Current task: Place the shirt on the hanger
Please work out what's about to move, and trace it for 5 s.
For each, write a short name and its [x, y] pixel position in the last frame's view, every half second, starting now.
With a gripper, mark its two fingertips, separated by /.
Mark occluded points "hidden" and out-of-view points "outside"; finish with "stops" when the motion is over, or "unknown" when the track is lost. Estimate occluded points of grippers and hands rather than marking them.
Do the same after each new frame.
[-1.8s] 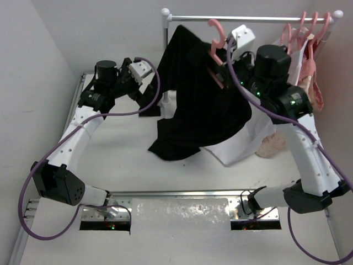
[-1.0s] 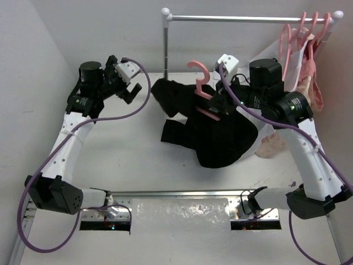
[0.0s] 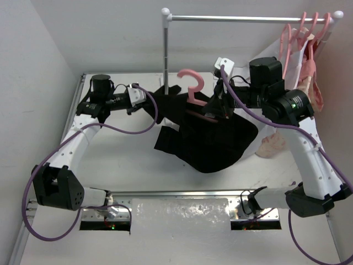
black shirt: [204, 130] [201, 131] [200, 132] [197, 134] [191, 137] [190, 136] [189, 134] [186, 132] stops
pink plastic hanger: [200, 106] [196, 107] [194, 109] [190, 111] [184, 115] [183, 115] [181, 111] [183, 106] [185, 102] [185, 104] [182, 107]
robot's left gripper: [150, 101]/[151, 104] [133, 98]/[133, 98] [132, 95]/[132, 95] [125, 71]/[136, 92] [167, 72]/[172, 96] [175, 93]/[176, 95] [176, 97]/[176, 97] [176, 93]/[176, 94] [177, 92]/[177, 92] [177, 93]/[178, 93] [178, 95]/[178, 95]
robot's right gripper: [202, 108]/[202, 108] [205, 108]/[205, 108] [205, 108]/[205, 108] [196, 110]/[196, 110] [187, 112]/[187, 112] [186, 114]/[186, 114] [185, 115]/[193, 102] [202, 99]/[220, 88] [201, 109]/[214, 104] [203, 104]/[203, 104] [190, 116]/[190, 116]

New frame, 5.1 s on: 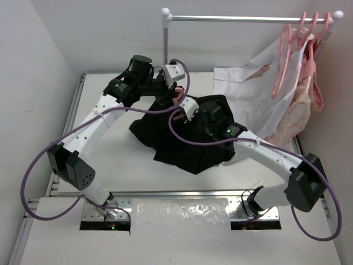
black shirt: [185, 133] [185, 135] [185, 137] [186, 138] [190, 136] [197, 132] [215, 112] [227, 100] [233, 97] stops
pink plastic hanger: [181, 108] [178, 112] [176, 116] [178, 118] [188, 113] [207, 104] [242, 62] [267, 44] [270, 38] [268, 41] [268, 43]
robot's left gripper: [178, 95]/[178, 96] [176, 101]/[176, 102] [174, 108]/[174, 108] [175, 111]/[175, 111] [173, 92]/[177, 115] [152, 73]/[168, 91] [141, 90]/[158, 105] [136, 89]/[155, 103] [136, 88]/[154, 102] [138, 89]/[156, 103] [141, 90]/[158, 105]
robot's right gripper: [189, 121]/[193, 117] [202, 105]/[216, 85] [204, 121]/[210, 103] [201, 123]/[203, 118] [203, 126]/[203, 126] [228, 129]/[228, 129] [248, 92]/[248, 92] [265, 71]/[265, 71] [270, 67]/[270, 67] [265, 70]/[265, 70] [256, 72]/[273, 73]

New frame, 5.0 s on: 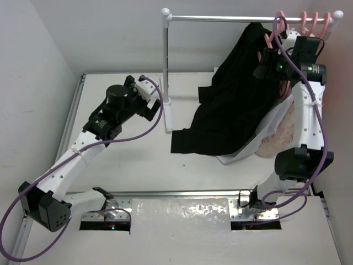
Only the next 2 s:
robot's left gripper: [141, 90]/[158, 105] [136, 92]/[154, 106] [113, 115]/[131, 124] [113, 130]/[131, 138] [115, 130]/[132, 137]
robot's right gripper: [256, 72]/[273, 73] [258, 75]/[282, 75] [208, 136]/[226, 131] [224, 146]/[242, 143] [230, 145]/[249, 147]

